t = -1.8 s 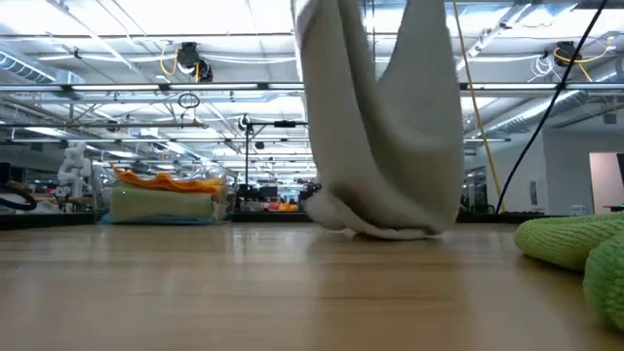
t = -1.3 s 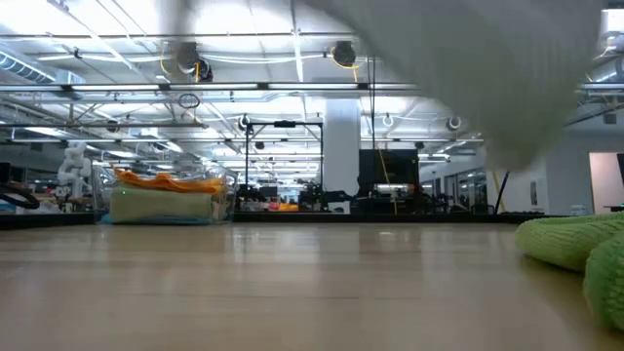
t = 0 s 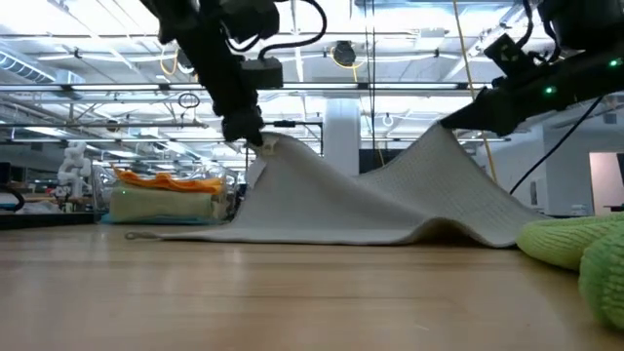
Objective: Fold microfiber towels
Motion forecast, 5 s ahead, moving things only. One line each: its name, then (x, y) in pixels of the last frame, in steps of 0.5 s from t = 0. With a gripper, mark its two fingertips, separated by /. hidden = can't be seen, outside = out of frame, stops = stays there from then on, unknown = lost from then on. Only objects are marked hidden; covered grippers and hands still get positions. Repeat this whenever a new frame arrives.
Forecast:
light grey waffle towel: (371, 200) (361, 203) (363, 197) (356, 205) (358, 206) (361, 208) (362, 212) (358, 215) (353, 216) (350, 219) (348, 222)
robot's left gripper: (261, 144)/(261, 144) (255, 143)/(255, 144) (262, 145)/(263, 145) (238, 161)/(238, 161) (231, 159)/(231, 159) (227, 157)/(227, 157) (225, 170)/(225, 171) (229, 176)/(229, 176) (230, 177)/(230, 177) (227, 181)/(227, 181) (225, 183)/(225, 184)
robot's right gripper: (442, 122)/(442, 122) (449, 142)/(449, 142) (441, 115)/(441, 115) (467, 147)/(467, 147) (507, 143)/(507, 143) (547, 170)/(547, 170) (566, 178)/(566, 178) (575, 193)/(575, 193) (571, 206)/(568, 207) (600, 197)/(576, 210) outside/(587, 209)

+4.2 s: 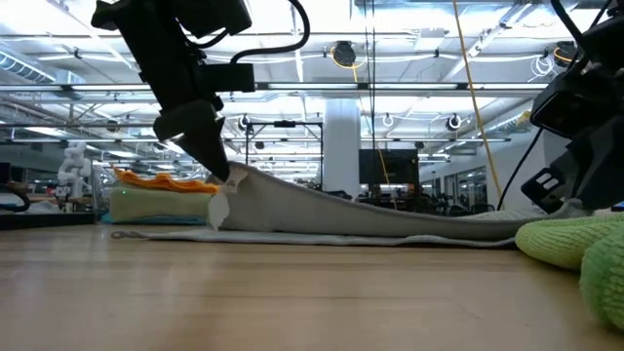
light grey waffle towel: (351, 217) (349, 220) (347, 223) (346, 226) (346, 228) (346, 229) stops
robot's left gripper: (228, 180)/(228, 180) (227, 181)/(227, 182) (221, 185)/(221, 185) (204, 189)/(203, 190) (192, 191)/(187, 193) (173, 201)/(167, 207) (179, 189)/(176, 197) (173, 220)/(172, 232) (154, 218)/(154, 219) (140, 217)/(134, 226) (204, 159)/(207, 163)
robot's right gripper: (578, 203)/(573, 206) outside/(593, 212) (621, 181)/(583, 199) (612, 144)/(574, 164) (612, 144)/(574, 164) (612, 145)/(574, 165) (612, 145)/(574, 165) (615, 147)/(575, 166) (613, 145)/(574, 164) (594, 149)/(559, 166) (588, 141)/(552, 157)

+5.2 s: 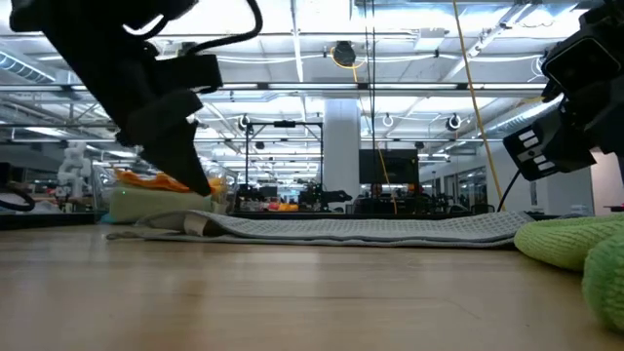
robot's left gripper: (206, 192)/(208, 193) (179, 235)/(179, 236) (220, 180)/(221, 180) (201, 241)/(201, 242) (206, 180)/(207, 180) (152, 195)/(160, 185) (115, 224)/(145, 208) (126, 233)/(152, 221) (127, 206)/(130, 203) (155, 196)/(139, 216) (155, 225)/(135, 247)
robot's right gripper: (581, 135)/(546, 151) (568, 147)/(536, 158) (498, 160)/(494, 162) (520, 246)/(519, 246) (516, 191)/(516, 191) (510, 173)/(510, 173) (509, 172)/(509, 172) (509, 172)/(509, 172) (511, 176)/(511, 176) (487, 162)/(487, 162) (481, 148)/(481, 148)

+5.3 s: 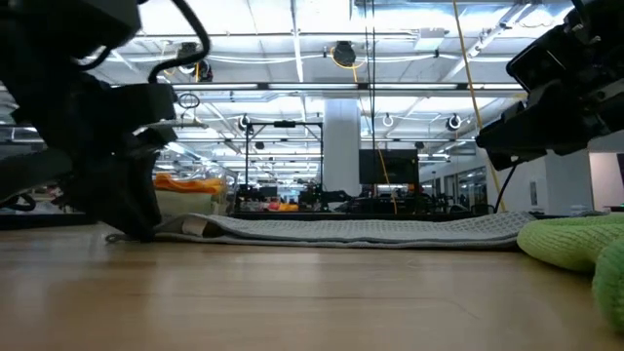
light grey waffle towel: (341, 232) (343, 227) (331, 216) (331, 216) (331, 216) (331, 216) (333, 217) (336, 219) (338, 220) (345, 215) (355, 205)
robot's left gripper: (152, 245)/(142, 253) (167, 206)/(167, 206) (183, 159)/(182, 158) (184, 157)/(184, 156) (192, 153)/(190, 151) (166, 159)/(146, 168) (192, 182)/(185, 199) (203, 199)/(203, 199) (214, 203)/(214, 203) (214, 203)/(214, 204) (192, 198)/(183, 212)
robot's right gripper: (479, 142)/(479, 142) (393, 109)/(393, 110) (236, 127)/(249, 134) (205, 169)/(228, 163) (216, 161)/(217, 161) (218, 164)/(218, 164) (213, 160)/(213, 160) (208, 161)/(221, 159) (197, 164)/(215, 158) (203, 164)/(204, 163) (245, 148)/(245, 148)

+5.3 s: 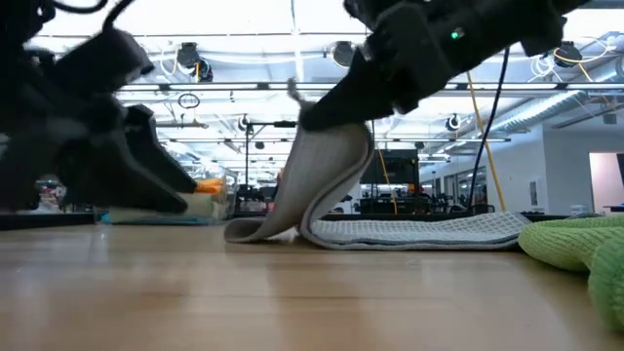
light grey waffle towel: (361, 200) (364, 195) (368, 191) (378, 159) (344, 114) (359, 127) (390, 155) (403, 183) (401, 203) (401, 215) (403, 228)
robot's left gripper: (197, 188)/(188, 207) (262, 189)/(264, 214) (276, 187)/(282, 198) (293, 108)/(293, 109) (305, 6)/(306, 6) (302, 10)/(302, 10) (323, 55)/(323, 54) (337, 130)/(337, 130) (336, 165)/(337, 166) (328, 170)/(332, 172) (331, 167)/(339, 169)
robot's right gripper: (303, 129)/(303, 129) (325, 80)/(325, 80) (323, 83)/(323, 83) (338, 49)/(338, 49) outside outside (426, 49)/(426, 49) (429, 133)/(429, 133) (421, 166)/(421, 166) (419, 187)/(420, 188) (428, 168)/(429, 172)

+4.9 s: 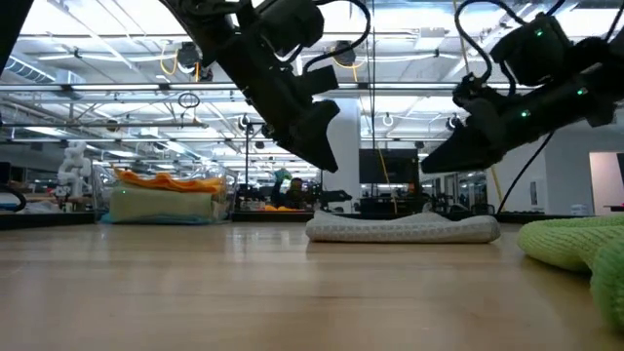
light grey waffle towel: (403, 228) (403, 228) (403, 228) (401, 226) (394, 213) (389, 207) (389, 207) (398, 192) (394, 174) (364, 198) (361, 212)
robot's left gripper: (327, 168)/(335, 170) (339, 154)/(346, 161) (333, 214)/(336, 236) (332, 240)/(332, 244) (337, 184)/(337, 184) (335, 176)/(336, 176) (333, 178)/(334, 178) (332, 163)/(332, 162) (339, 109)/(340, 107) (303, 167)/(304, 167) (303, 181)/(307, 181)
robot's right gripper: (420, 166)/(423, 170) (489, 170)/(471, 175) (489, 184)/(467, 188) (473, 190)/(454, 190) (476, 194)/(451, 177) (481, 206)/(456, 189) (455, 230)/(448, 223) (461, 170)/(460, 170) (471, 155)/(470, 156) (421, 176)/(421, 177) (414, 203)/(413, 204)

